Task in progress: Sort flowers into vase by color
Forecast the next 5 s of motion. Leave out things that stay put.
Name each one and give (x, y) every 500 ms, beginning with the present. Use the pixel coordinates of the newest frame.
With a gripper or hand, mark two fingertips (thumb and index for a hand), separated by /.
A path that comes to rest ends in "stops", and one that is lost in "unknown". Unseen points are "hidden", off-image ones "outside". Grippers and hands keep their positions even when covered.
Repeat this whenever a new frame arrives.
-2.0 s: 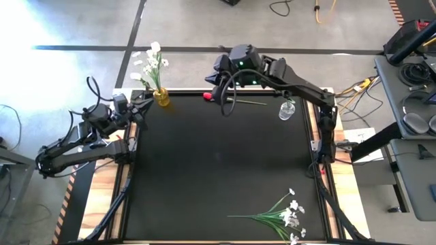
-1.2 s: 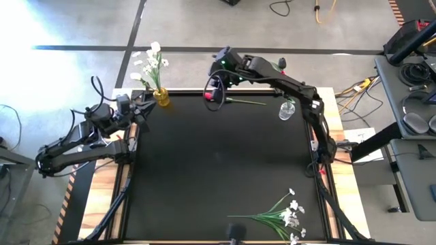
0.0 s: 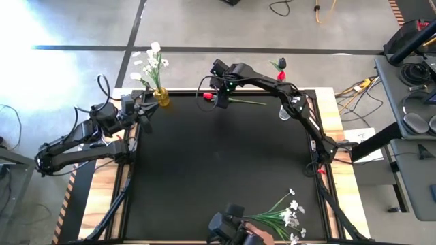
red tulip: (230, 100) (230, 100) (230, 100) (230, 100) (230, 100) (230, 101) (230, 102) (223, 93) (216, 73) (230, 54) (253, 38)
human hand: (245, 234)/(244, 223) (245, 237)/(246, 227) (242, 239)/(241, 230) (243, 234)/(242, 224) (244, 230)/(244, 219) (246, 232)/(247, 221) (248, 233)/(249, 223) (248, 239)/(250, 231) outside outside outside
robot's right gripper: (220, 96)/(222, 92) (221, 94)/(223, 90) (215, 90)/(217, 86) (216, 96)/(218, 92) (220, 97)/(222, 94) (222, 100)/(223, 97) (222, 100)/(222, 100) (218, 92)/(218, 92) (210, 70)/(210, 70) (215, 55)/(216, 55) (249, 34)/(249, 34)

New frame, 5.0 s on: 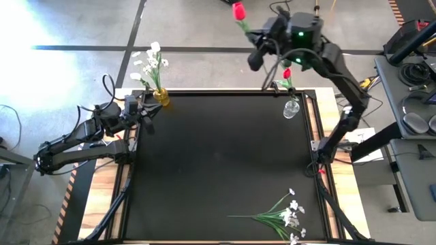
red tulip: (252, 39) (272, 30) (297, 27) (315, 29) (312, 39) (314, 52) (310, 61) (305, 70) (301, 75) (297, 79) (296, 83)
robot's right gripper: (247, 34)/(248, 34) (270, 28)/(270, 28) (295, 21)/(295, 21) (316, 22)/(316, 22) (309, 39)/(309, 39) (311, 52)/(311, 52) (308, 64)/(308, 64) (304, 69)/(304, 69) (300, 74)/(301, 74) (297, 77)/(297, 77) (295, 83)/(295, 83)

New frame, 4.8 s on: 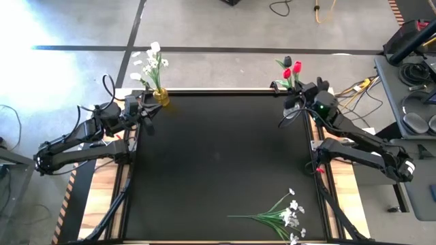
black tulip: (289, 80) (293, 80) (297, 80) stops
robot's left gripper: (163, 106)/(163, 106) (163, 106)/(163, 106) (163, 106)/(163, 106) (163, 106)/(163, 106) (163, 107)/(163, 107) (164, 107)/(164, 107) (164, 108)/(164, 108) (169, 112)/(169, 112) (175, 115)/(175, 115) stops
robot's right gripper: (295, 80)/(295, 80) (295, 85)/(296, 85) (296, 82)/(301, 80) (297, 78)/(304, 75) (298, 75)/(306, 72) (299, 78)/(305, 76) (296, 87)/(304, 84) (305, 80)/(312, 78) (308, 80)/(310, 79) (301, 98)/(304, 98) (298, 127)/(303, 128)

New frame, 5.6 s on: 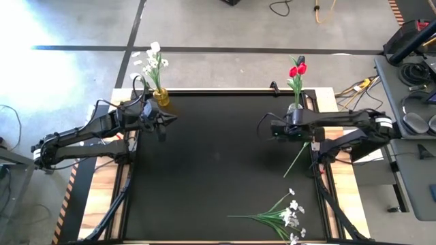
robot's right gripper: (298, 139)/(304, 139) (301, 141)/(306, 141) (298, 140)/(302, 140) (295, 151)/(295, 151) (302, 158)/(302, 158) (284, 145)/(284, 145) (290, 149)/(295, 149) (295, 148)/(301, 150) (292, 152)/(297, 154) (290, 154)/(295, 157) (294, 154)/(299, 156)

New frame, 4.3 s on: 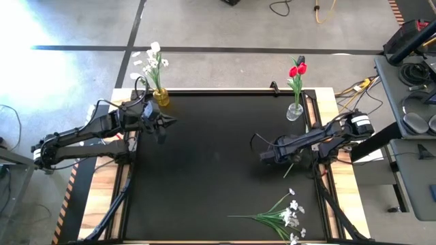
red tulip: (298, 84) (298, 84) (298, 84) (298, 82) (285, 86) (277, 77) stops
black tulip: (304, 146) (303, 143) (298, 139) (287, 132) (232, 104) (221, 89) (214, 88) (221, 84) (221, 84) (214, 87) (215, 85)
clear glass vase: (294, 111) (294, 111) (294, 111) (292, 110) (272, 95) (277, 100) stops
red tulip: (294, 87) (294, 87) (294, 87) (294, 85) (281, 87) (273, 81) stops
black tulip: (298, 80) (298, 80) (298, 80) (298, 79) (290, 97) (277, 71) stops
robot's left gripper: (177, 121)/(177, 121) (177, 121)/(177, 121) (178, 121)/(178, 121) (178, 120)/(178, 120) (191, 115)/(191, 115) (200, 99)/(199, 100) (215, 95)/(211, 98) (221, 90)/(219, 92) stops
robot's right gripper: (287, 154)/(293, 157) (294, 154)/(299, 156) (293, 155)/(295, 156) (277, 139)/(277, 139) (241, 117)/(241, 117) (233, 106)/(233, 106) (229, 104)/(229, 104) (227, 105)/(227, 105) (227, 106)/(227, 106) (226, 106)/(226, 106) (229, 110)/(233, 106)

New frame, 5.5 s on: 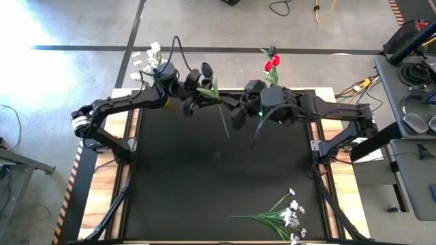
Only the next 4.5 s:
black tulip: (216, 96) (217, 98) (217, 97) (225, 91) (264, 82) (279, 79) (287, 76) (285, 76) (285, 80) (281, 83)
robot's left gripper: (222, 101)/(222, 101) (222, 106)/(222, 106) (222, 105)/(222, 106) (225, 101)/(222, 107) (213, 94)/(211, 101) (203, 88)/(203, 95) stops
robot's right gripper: (226, 100)/(231, 95) (213, 99)/(218, 93) (214, 96)/(214, 95) (223, 85)/(223, 85) (258, 77)/(258, 77) (284, 70)/(284, 70) (287, 69)/(287, 69) (285, 69)/(285, 69) (283, 74)/(283, 74) (282, 76)/(282, 76)

